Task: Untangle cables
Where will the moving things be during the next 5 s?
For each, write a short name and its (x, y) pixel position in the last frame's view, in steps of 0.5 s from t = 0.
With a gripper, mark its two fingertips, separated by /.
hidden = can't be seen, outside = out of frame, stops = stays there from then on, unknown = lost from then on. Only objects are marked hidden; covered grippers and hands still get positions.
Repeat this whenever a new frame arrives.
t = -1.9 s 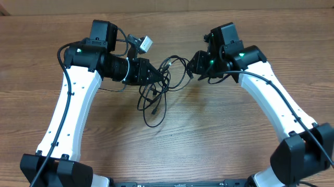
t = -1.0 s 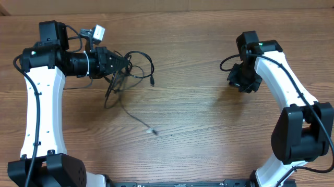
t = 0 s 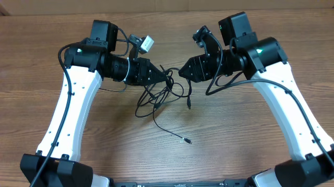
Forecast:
tangled black cables: (163, 95) (162, 92) (181, 102) (195, 105) (199, 101) (201, 101) (201, 101) (200, 100) (190, 95) (183, 94) (176, 95)
robot's left gripper: (165, 77)/(165, 77) (164, 77)/(164, 77) (156, 78)/(156, 78) (134, 80)/(134, 80) (147, 82)/(148, 82) (163, 77)/(169, 78) (217, 90)/(226, 99) (212, 86)/(223, 97) (200, 94)/(200, 94) (179, 74)/(179, 74) (176, 73)/(176, 73)
robot's right gripper: (182, 74)/(192, 70) (186, 67)/(186, 67) (230, 76)/(230, 76) (229, 91)/(233, 92) (193, 91)/(208, 94) (199, 64)/(216, 73) (263, 41)/(279, 59) (265, 43)/(282, 60) (254, 47)/(272, 62) (206, 60)/(227, 66) (186, 74)/(207, 78)

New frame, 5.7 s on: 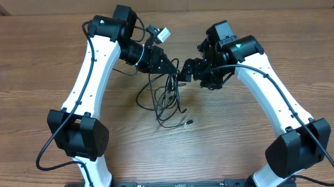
tangled black cables: (166, 96) (171, 94) (176, 93) (166, 91) (177, 97) (181, 97) (179, 107) (177, 127) (176, 128) (176, 128) (175, 120)
robot's left gripper: (176, 70)/(176, 70) (176, 68)/(176, 68) (168, 69)/(168, 69) (153, 70)/(153, 70) (172, 79)/(172, 79) (177, 82)/(177, 82) (177, 82)/(177, 82) (172, 80)/(174, 80) (173, 100)/(179, 103) (173, 112)/(181, 121) (178, 121)/(178, 121)
robot's right gripper: (180, 80)/(200, 85) (177, 83)/(195, 87) (181, 83)/(189, 87) (202, 93)/(209, 96) (184, 84)/(195, 87) (183, 70)/(197, 71) (185, 90)/(198, 92) (182, 102)/(195, 103) (220, 82)/(237, 90) stops

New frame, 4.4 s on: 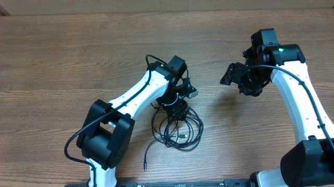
tangled black cables: (176, 128) (176, 124) (173, 104) (176, 94) (181, 99) (189, 111) (195, 121) (193, 120) (184, 112) (180, 99) (182, 90)
robot's left gripper: (174, 111)/(183, 119) (180, 121)/(181, 121) (177, 77)/(177, 77) (183, 66)/(183, 66) (184, 69)/(184, 69) (153, 57)/(153, 57) (154, 65)/(154, 65) (154, 64)/(154, 64) (154, 64)/(154, 64) (155, 66)/(156, 66) (173, 76)/(176, 77)
robot's right gripper: (222, 83)/(239, 90) (222, 82)/(238, 89) (205, 82)/(217, 87) (197, 74)/(206, 79) (197, 87)/(200, 89) (210, 102)/(210, 102) (208, 107)/(217, 109) (210, 113)/(215, 114) (199, 102)/(199, 102) (187, 74)/(187, 74) (186, 54)/(186, 54)

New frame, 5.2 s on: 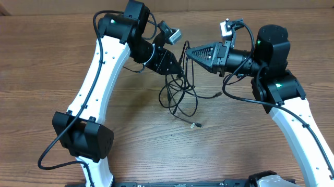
tangled black cables: (182, 87) (187, 89) (191, 95) (200, 99) (205, 99) (205, 100) (205, 100) (200, 88) (183, 83) (178, 79) (176, 80)
robot's left gripper: (177, 68)/(181, 70) (190, 65)/(195, 65) (185, 82)/(190, 81) (182, 84)/(182, 84) (178, 83)/(190, 85) (192, 102)/(202, 108) (201, 121)/(202, 122) (188, 70)/(188, 70) (175, 54)/(175, 54) (178, 52)/(179, 52) (178, 52)/(178, 52)
robot's right gripper: (189, 54)/(189, 54) (190, 53)/(190, 53) (203, 48)/(203, 48) (221, 62)/(221, 62) (224, 67)/(224, 67) (224, 71)/(224, 71) (226, 72)/(226, 72) (232, 80)/(232, 80) (217, 82)/(231, 90) (192, 81)/(202, 83) (177, 79)/(185, 86)

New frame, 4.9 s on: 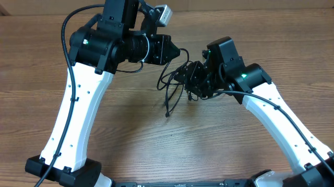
tangled black cables: (176, 79) (175, 81) (187, 88) (198, 95) (195, 96) (192, 97) (195, 99) (198, 101) (201, 104) (203, 107) (205, 109)
robot's left gripper: (178, 52)/(178, 52) (176, 47)/(176, 47) (114, 35)/(114, 35) (106, 39)/(106, 39) (133, 50)/(134, 50) (154, 63)/(161, 63) (176, 81)/(184, 83) (200, 78)/(205, 84) (199, 85)/(207, 92) (196, 94)/(203, 98) (205, 95)/(219, 97)
robot's right gripper: (177, 79)/(185, 86) (179, 91)/(179, 91) (206, 98)/(206, 98) (245, 97)/(245, 97) (206, 82)/(206, 82) (202, 69)/(202, 69) (206, 69)/(206, 69) (208, 72)/(208, 72) stops

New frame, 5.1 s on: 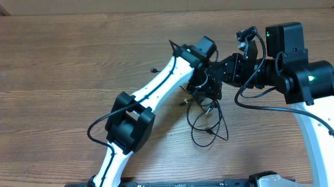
tangled black cables: (206, 110) (197, 97) (185, 83) (176, 75) (166, 78) (167, 84) (169, 85) (170, 87) (161, 91) (156, 92) (156, 93)
robot's left gripper: (207, 96)/(221, 98) (206, 100)/(206, 100) (174, 71)/(174, 71) (143, 54)/(143, 54) (145, 47)/(145, 47) (152, 44)/(152, 44) (150, 43)/(150, 43) (148, 45)/(148, 45) (118, 46)/(119, 46) (127, 47)/(127, 47) (135, 50)/(135, 50)
robot's right gripper: (210, 72)/(210, 72) (218, 77)/(218, 77) (244, 72)/(244, 72) (252, 83)/(252, 83) (239, 83)/(244, 86) (191, 79)/(206, 76) (171, 84)/(184, 78) (179, 77)/(179, 77) (214, 91)/(214, 91) (169, 81)/(185, 76) (148, 86)/(158, 81)

